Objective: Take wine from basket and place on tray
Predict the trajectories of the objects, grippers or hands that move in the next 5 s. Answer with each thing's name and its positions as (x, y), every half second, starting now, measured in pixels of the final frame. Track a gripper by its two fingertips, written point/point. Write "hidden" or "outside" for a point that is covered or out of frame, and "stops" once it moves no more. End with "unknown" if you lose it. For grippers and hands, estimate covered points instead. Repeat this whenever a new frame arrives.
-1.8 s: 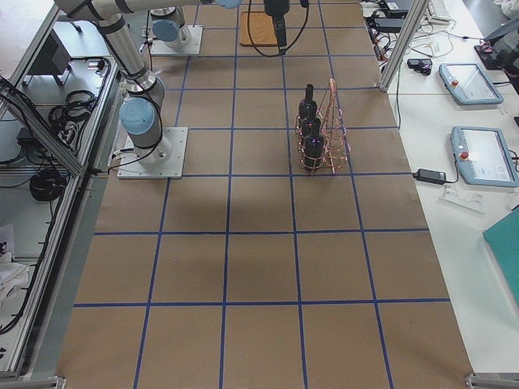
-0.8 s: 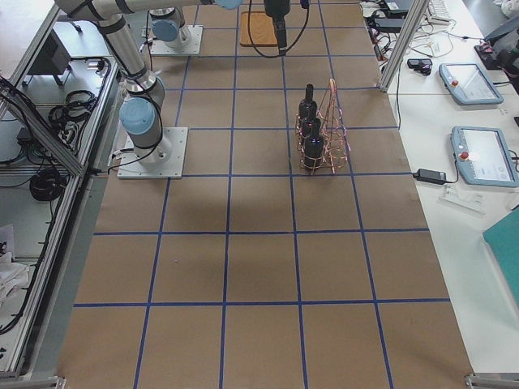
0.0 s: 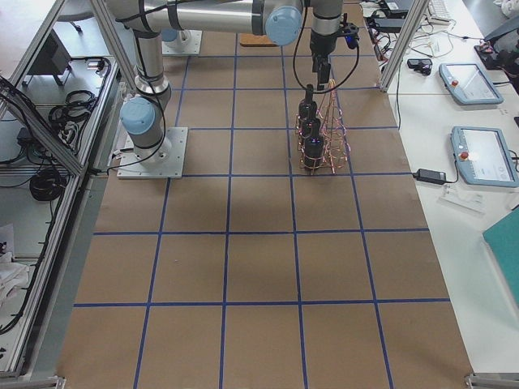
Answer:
dark wine bottle: (311, 129) (311, 129) (311, 129) (310, 127) (309, 115) (308, 103) (296, 91) (284, 79) (274, 66) (268, 51) (265, 47)
robot's right gripper: (316, 72)/(320, 89) (310, 93)/(313, 108) (312, 102)/(314, 115) (312, 107)/(314, 117) (314, 106)/(315, 112) (309, 75)/(311, 81) (286, 63)/(287, 68) (277, 52)/(276, 57) (272, 38)/(270, 43) (266, 26)/(264, 30) (261, 24)/(259, 28)

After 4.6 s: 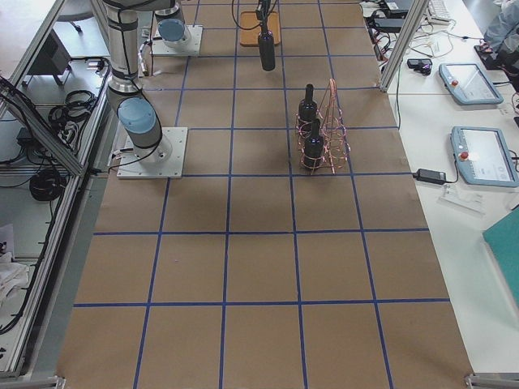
robot's left gripper: outside outside outside outside outside outside/(270, 7) (265, 15)/(264, 25) (268, 19)/(266, 29) (267, 21)/(266, 31) (267, 25)/(266, 34) (266, 28)/(266, 35)
robot's right gripper: (265, 25)/(263, 29) (261, 24)/(258, 28) (265, 15)/(260, 25) (272, 7)/(266, 21) (274, 21)/(271, 35) (272, 34)/(272, 50) (275, 37)/(276, 53) (280, 39)/(281, 55) (282, 38)/(283, 54) (287, 36)/(287, 52) (286, 35)/(286, 51)

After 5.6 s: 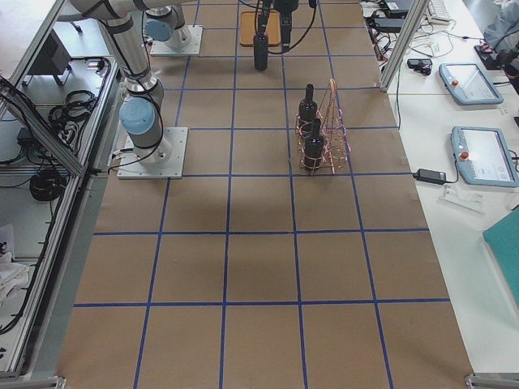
dark wine bottle: (260, 47) (263, 43) (266, 38) (265, 15) (263, 8) (261, 8) (260, 11) stops
robot's left gripper: (265, 30)/(264, 34) (267, 26)/(267, 30) (271, 15)/(271, 18) outside/(270, 2) outside outside outside outside outside outside outside

